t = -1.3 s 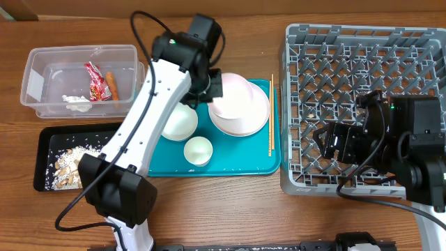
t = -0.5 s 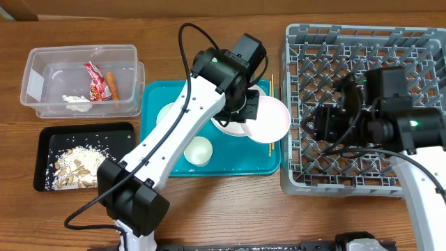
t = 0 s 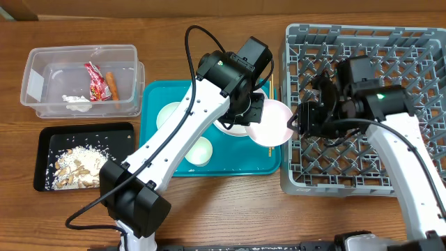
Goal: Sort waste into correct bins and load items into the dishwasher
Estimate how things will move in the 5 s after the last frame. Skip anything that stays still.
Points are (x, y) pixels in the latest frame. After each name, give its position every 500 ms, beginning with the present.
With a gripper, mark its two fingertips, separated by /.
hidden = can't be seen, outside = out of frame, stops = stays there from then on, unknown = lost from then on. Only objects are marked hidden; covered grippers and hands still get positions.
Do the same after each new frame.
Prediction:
pink bowl: (270, 123) (295, 95) (321, 68) (346, 40) (372, 39) (381, 40) (368, 45) (364, 48) (366, 50) (352, 52) (343, 63)
left gripper: (261, 114)/(256, 119) (258, 103)/(255, 113) (256, 92)/(254, 108) (254, 81)/(253, 103) stops
right gripper: (288, 122)/(291, 128) (311, 94)/(315, 99) (334, 65)/(338, 70) (358, 37)/(362, 42) (382, 38)/(382, 44) (393, 42)/(389, 47) (382, 47)/(377, 52) (378, 49)/(373, 54) (380, 48)/(374, 53) (367, 47)/(360, 53) (362, 45)/(352, 52)

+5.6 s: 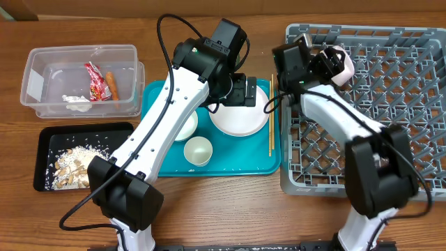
white cup: (198, 151) (198, 151) (198, 151) (198, 151) (198, 151) (198, 151) (198, 151) (198, 151) (199, 152) (200, 146) (253, 92)
left gripper: (254, 81)/(253, 103) (254, 81)/(253, 103) (254, 81)/(253, 103) (227, 74)/(228, 96) (188, 66)/(193, 86) (179, 66)/(185, 87) (184, 89)/(188, 103) (194, 127)/(193, 128) (199, 148)/(195, 142) (195, 143)/(190, 142) (243, 90)/(241, 95)
right gripper: (341, 52)/(333, 60) (324, 63)/(319, 74) (307, 73)/(305, 88) (291, 80)/(291, 99) (284, 82)/(285, 103) (279, 85)/(281, 106) (284, 84)/(285, 106) (295, 82)/(296, 105) (306, 81)/(306, 103) (318, 79)/(318, 99) (331, 80)/(338, 93)

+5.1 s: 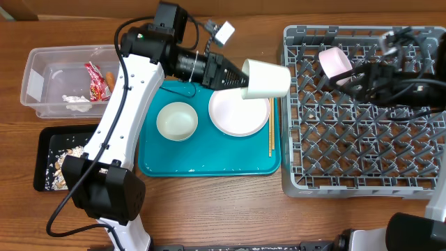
white cup: (266, 79) (275, 81) (278, 83) (277, 83) (277, 82) (300, 79) (339, 86) (337, 109) (330, 112) (329, 112) (327, 114)
left gripper: (255, 77)/(254, 84) (263, 79)/(262, 85) (266, 81)/(265, 87) (265, 81)/(263, 88) (262, 81)/(260, 91) (246, 83)/(245, 89) (230, 88)/(230, 95) (226, 91)/(225, 98) (226, 91)/(225, 98) (224, 91)/(224, 98) (199, 104)/(191, 110)
right gripper: (333, 80)/(343, 91) (296, 89)/(291, 102) (303, 73)/(288, 96) (298, 74)/(277, 101) (296, 73)/(276, 98) (312, 73)/(298, 91) (340, 75)/(333, 93) (334, 98)/(330, 114) (328, 99)/(324, 116) (323, 96)/(321, 115) (322, 93)/(318, 114)

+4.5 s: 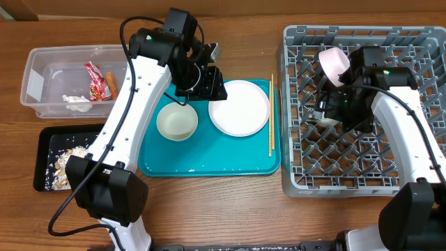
white bowl: (177, 121) (177, 121) (177, 121) (181, 124) (195, 118) (240, 98) (265, 106) (272, 111) (277, 110) hidden hidden
left gripper: (224, 91)/(224, 98) (199, 104)/(191, 110) (174, 116)/(159, 121) (173, 122)/(162, 127) (183, 118)/(175, 122) (227, 93)/(222, 97) (249, 101)/(244, 105) (257, 107)/(252, 111) (265, 105)/(261, 112) (266, 89)/(264, 106) (267, 78)/(266, 102)
right gripper: (323, 96)/(321, 115) (322, 93)/(318, 114) (320, 91)/(315, 113) (320, 90)/(315, 112) (320, 86)/(315, 109) (305, 86)/(302, 104) (286, 99)/(283, 108) (290, 101)/(287, 108) (297, 104)/(295, 111) outside outside

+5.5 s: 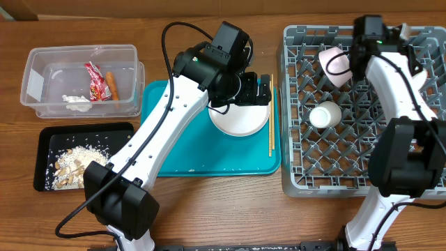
white bowl: (409, 73) (402, 69) hidden hidden hidden hidden (371, 67) stops
left gripper: (267, 78)/(266, 102) (267, 78)/(266, 102) (267, 78)/(266, 102) (267, 78)/(266, 102) (267, 77)/(266, 101) (198, 79)/(186, 107) (130, 82)/(105, 113) (116, 82)/(89, 114) stops
right gripper: (420, 68)/(414, 73) (410, 66)/(404, 71) (382, 56)/(372, 66) (383, 54)/(369, 66) (309, 70)/(309, 92) (271, 80)/(273, 99) (234, 91)/(238, 107) (230, 87)/(236, 101) (231, 86)/(237, 100) (224, 97)/(230, 110) (216, 110)/(221, 124)

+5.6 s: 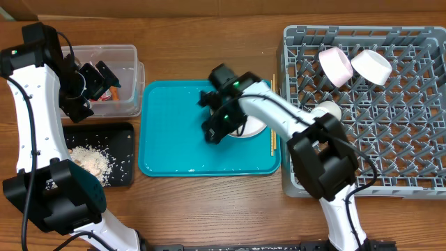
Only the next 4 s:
pale pink plate: (240, 109) (228, 123) (224, 128) (224, 128) (224, 128) (223, 132) (250, 131) (321, 111) (391, 92)
right gripper: (206, 127)/(211, 140) (198, 129)/(203, 144) (219, 102)/(224, 117) (242, 95)/(248, 108) (245, 107)/(250, 119) (245, 114)/(249, 125) (272, 112)/(276, 123) (336, 100)/(340, 114) (400, 88)/(404, 106)

